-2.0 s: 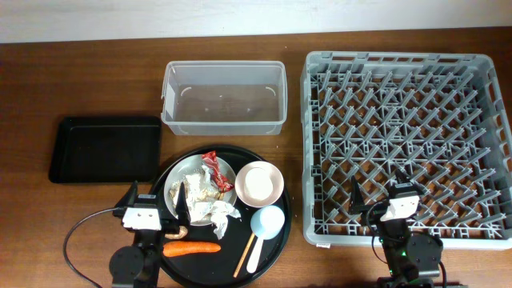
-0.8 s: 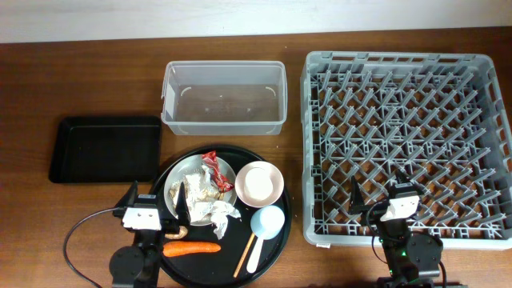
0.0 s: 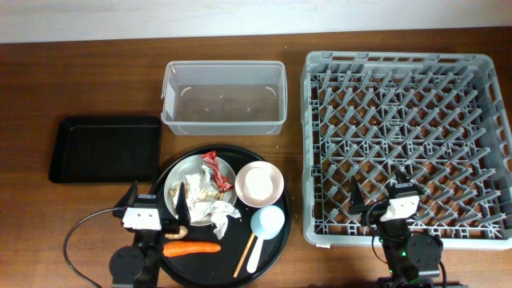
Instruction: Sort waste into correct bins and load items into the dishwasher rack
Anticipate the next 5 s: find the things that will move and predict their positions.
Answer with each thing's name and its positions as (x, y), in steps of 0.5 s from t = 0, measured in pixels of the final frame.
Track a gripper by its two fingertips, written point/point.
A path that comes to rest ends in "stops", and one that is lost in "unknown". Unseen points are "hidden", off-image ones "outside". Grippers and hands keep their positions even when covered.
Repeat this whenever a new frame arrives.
white cup: (258, 182) (258, 182) (258, 182) (258, 182) (258, 182) (286, 170) (331, 151) (377, 133) (480, 161) (495, 188) (494, 193)
robot's left gripper: (138, 181)/(181, 183) (139, 182)/(182, 185) (141, 183)/(185, 187) (139, 197)/(183, 198) (106, 217)/(149, 198) stops
robot's right gripper: (354, 177)/(396, 171) (349, 179)/(389, 171) (348, 167)/(387, 159) (314, 150)/(349, 142) (243, 174)/(276, 153) (241, 186)/(271, 169) (248, 182)/(266, 172) (334, 120)/(359, 119) (510, 146)/outside (505, 172)/outside outside

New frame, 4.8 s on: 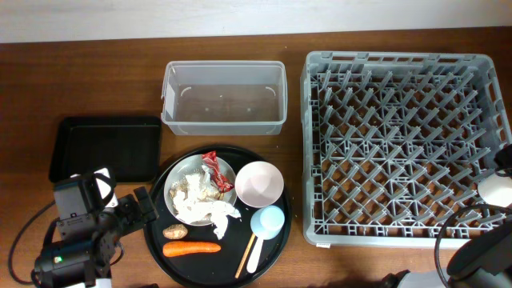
white cup: (497, 190) (490, 197) hidden hidden (488, 200) stops
light blue cup: (267, 222) (267, 222) (267, 222) (267, 222) (267, 222) (284, 204) (367, 138) (451, 162) (467, 170) stops
robot's right gripper: (510, 169)/outside (503, 169)/outside (381, 132)/(409, 138) (267, 220)/(290, 201) (259, 227)/(283, 208) (264, 219)/(281, 206) (398, 122)/(422, 127) (472, 149)/(491, 163) (459, 151)/(487, 169) (299, 149)/(324, 138) (269, 184)/(288, 176)

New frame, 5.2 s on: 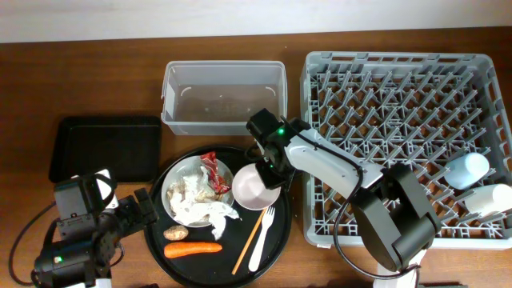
pink bowl: (256, 186) (419, 86) (491, 55) (473, 71) (446, 89) (435, 95) stops
white plastic fork: (262, 238) (262, 238) (262, 238) (262, 238) (262, 238) (262, 238) (262, 238) (262, 238) (262, 233) (263, 226) (263, 224)
wooden chopstick: (254, 230) (254, 230) (254, 230) (254, 230) (254, 230) (254, 230) (254, 230) (254, 230) (252, 225) (250, 218) (250, 217)
red wrapper: (214, 173) (215, 173) (215, 173) (215, 173) (215, 173) (215, 173) (215, 173) (215, 173) (210, 173) (203, 174) (202, 175)
orange carrot: (192, 249) (192, 249) (192, 249) (192, 249) (192, 249) (192, 249) (192, 249) (192, 249) (195, 251) (200, 254) (201, 255)
small brown food lump: (176, 233) (176, 233) (176, 233) (176, 233) (176, 233) (176, 233) (176, 233) (176, 233) (178, 237) (180, 243) (181, 245)
robot's left gripper: (107, 219)/(149, 200) (107, 219)/(149, 200) (107, 219)/(149, 200) (107, 219)/(149, 200) (107, 219)/(149, 200) (107, 218)/(149, 200) (112, 209)/(153, 192) (115, 210)/(155, 193) stops
robot's right gripper: (274, 181)/(277, 180) (391, 86)/(392, 86) (494, 88)/(494, 88) (473, 84)/(473, 84) (463, 87)/(469, 87) (401, 105)/(441, 106) (320, 154)/(358, 148) (254, 238)/(291, 227) (257, 236)/(274, 233) (261, 222)/(263, 222) (257, 224)/(273, 221)

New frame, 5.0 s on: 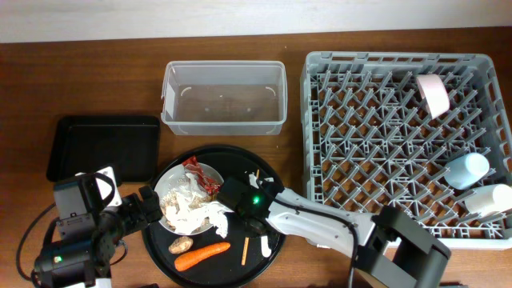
white plastic fork: (263, 224) (264, 220) (265, 220) (266, 227) (267, 228) (289, 212) (326, 185) (317, 187) stops
wooden chopstick: (250, 217) (249, 213) (246, 213) (244, 217) (245, 219) (246, 220) (246, 220) (246, 220) (249, 217) (275, 198) (301, 180)
red wrapper: (202, 175) (199, 176) (200, 175) (206, 173) (210, 172) stops
robot's right gripper: (258, 225)/(274, 222) (256, 201)/(273, 199) (253, 196)/(269, 191) (256, 201)/(273, 201) (261, 205)/(270, 206) (286, 177)/(295, 177) (316, 154)/(333, 153) (257, 188)/(279, 187) (243, 217)/(260, 218) (251, 216)/(251, 216) (314, 165)/(314, 165)

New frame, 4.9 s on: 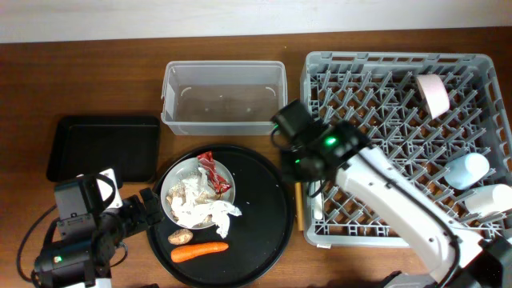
wooden chopstick: (298, 181) (325, 178) stops
red wrapper: (213, 172) (213, 172) hidden hidden (213, 158) (226, 123) (242, 104) stops
crumpled white napkin: (190, 200) (190, 200) (190, 200) (190, 200) (189, 203) (189, 206) (193, 194) (204, 162) (215, 131) (221, 112) (220, 110)
robot's left gripper: (117, 216)/(157, 199) (117, 217)/(157, 199) (122, 210)/(162, 194) (196, 180)/(233, 184) (210, 178)/(210, 178) (211, 92)/(211, 92) (180, 155)/(214, 157) (178, 195)/(209, 196) (197, 157)/(197, 157) (197, 92)/(227, 91) (203, 206)/(229, 207)
robot's right gripper: (292, 172)/(293, 172) (316, 165)/(332, 164) (338, 149)/(369, 151) (397, 156)/(426, 168) stops

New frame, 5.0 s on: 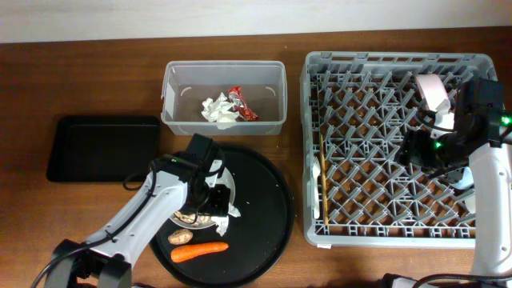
crumpled white napkin: (220, 213) (222, 141) hidden (198, 113) stops
grey plate with food scraps: (198, 193) (198, 193) (198, 193) (198, 193) (201, 198) (195, 195) (190, 190) (188, 184) (168, 164) (127, 137) (112, 130)
robot's left gripper: (203, 206)/(229, 207) (217, 152)/(217, 152) (199, 90)/(228, 90) (225, 183)/(254, 183) (233, 203)/(251, 203) (235, 197)/(235, 197) (225, 187)/(225, 187) (222, 183)/(222, 183) (213, 167)/(213, 167) (162, 129)/(162, 129) (143, 112)/(143, 112)

